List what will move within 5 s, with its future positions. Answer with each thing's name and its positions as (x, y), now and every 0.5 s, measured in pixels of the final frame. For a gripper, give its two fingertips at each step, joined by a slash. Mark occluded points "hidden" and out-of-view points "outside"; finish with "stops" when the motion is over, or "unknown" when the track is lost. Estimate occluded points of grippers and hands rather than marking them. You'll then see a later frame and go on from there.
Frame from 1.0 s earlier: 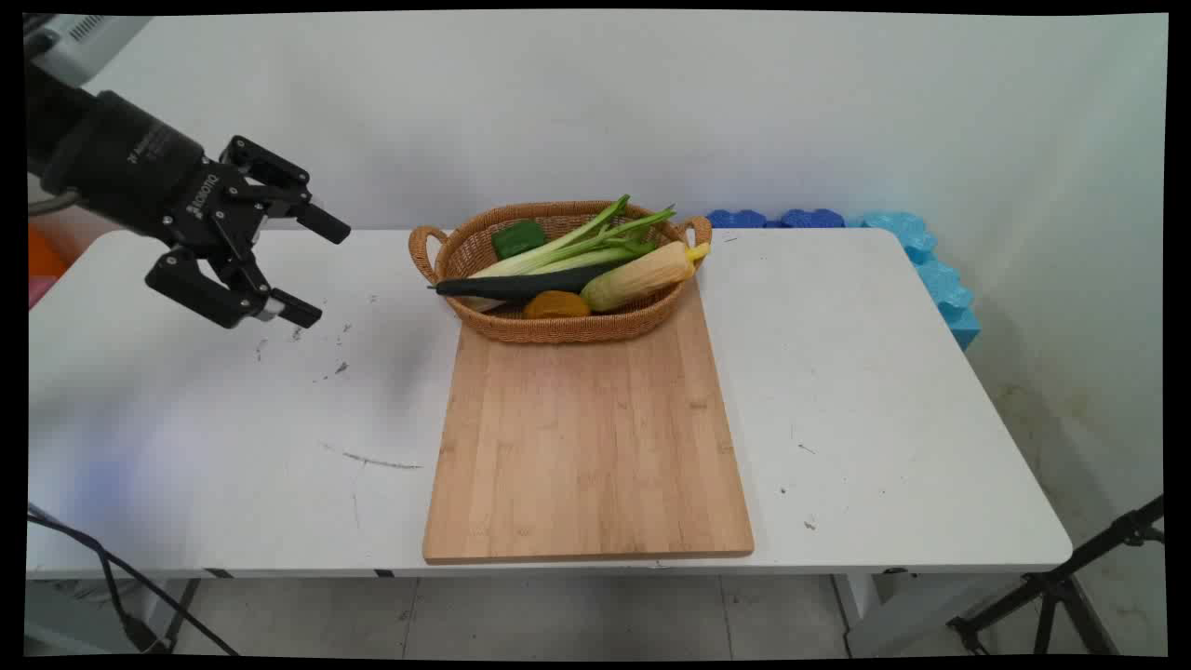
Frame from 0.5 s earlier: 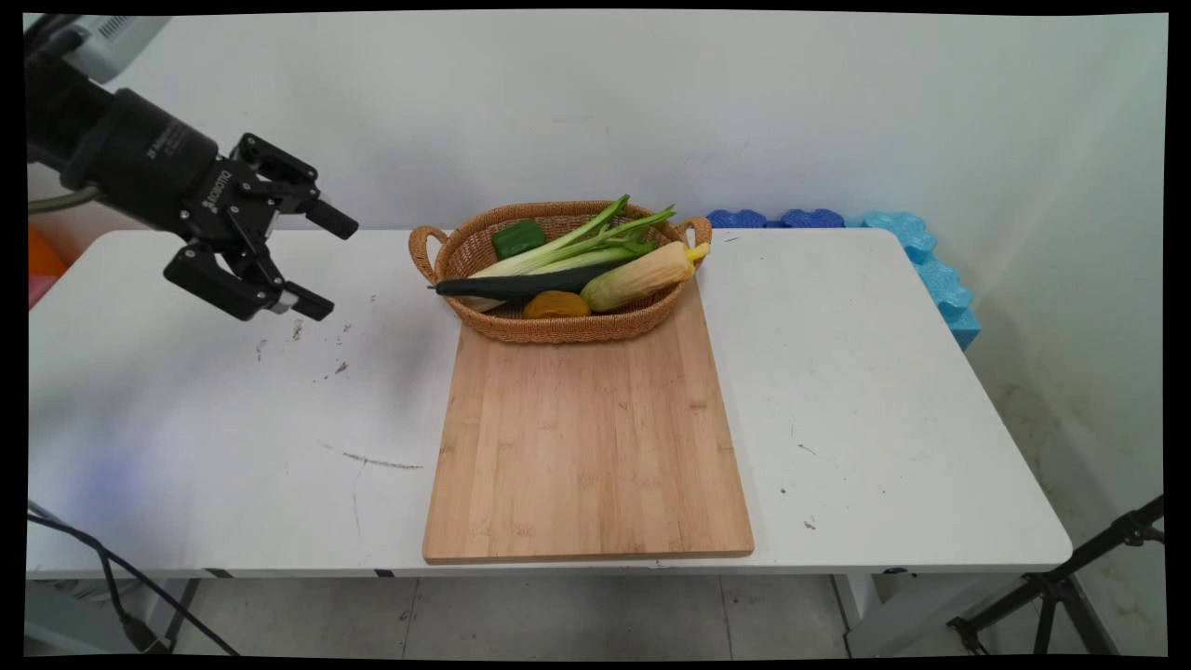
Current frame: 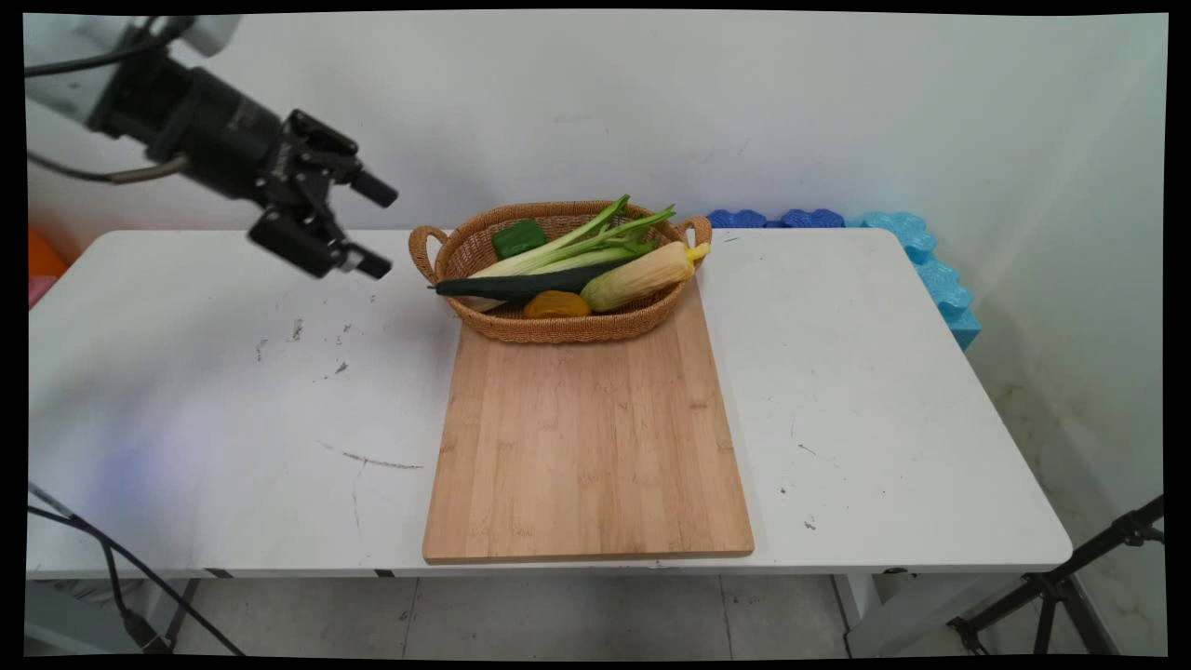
dark green cucumber: (542, 281) (542, 281) (542, 281) (542, 281) (542, 281) (542, 281) (546, 281) (550, 252) (555, 213) (552, 225) (545, 271)
black two-finger gripper: (387, 270)/(394, 199) (448, 224)/(438, 166) (470, 228)/(456, 175) (486, 254)/(470, 205) (503, 284)/(488, 238) (512, 295)/(499, 252) (515, 295)/(506, 268) (512, 264)/(509, 244) (508, 223)/(510, 204) (499, 234)/(505, 214) (488, 280)/(496, 257)

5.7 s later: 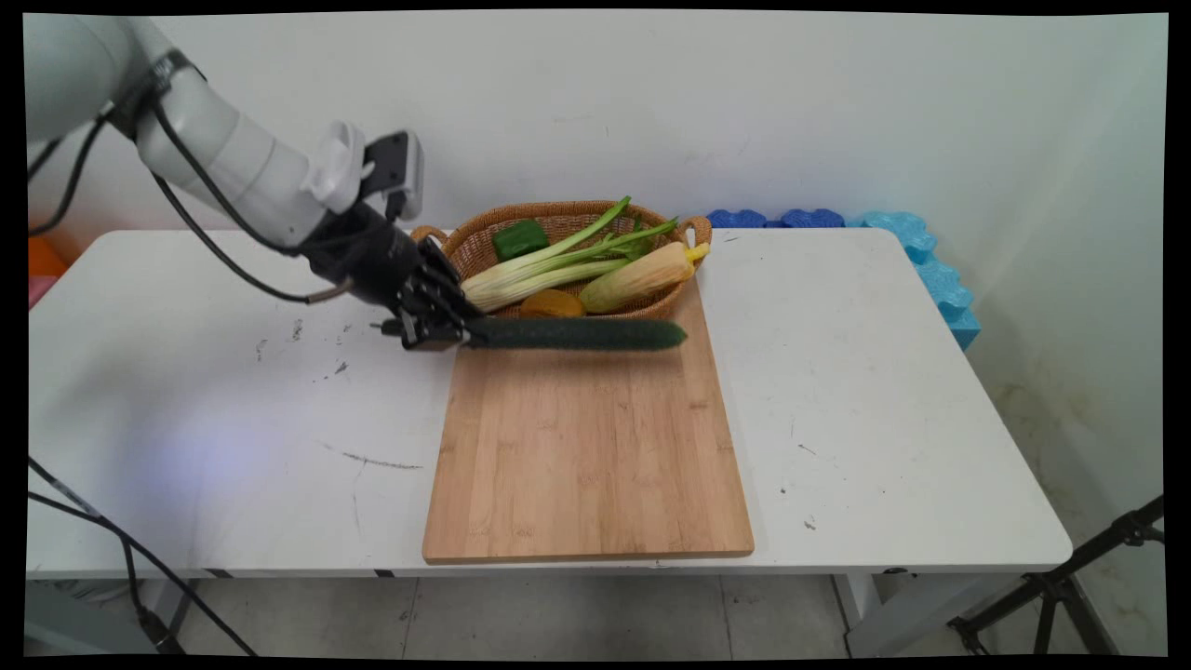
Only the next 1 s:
dark green cucumber: (536, 333) (546, 381) (555, 423)
black two-finger gripper: (473, 341)/(484, 314) (487, 388)/(495, 362) (499, 430)/(504, 404)

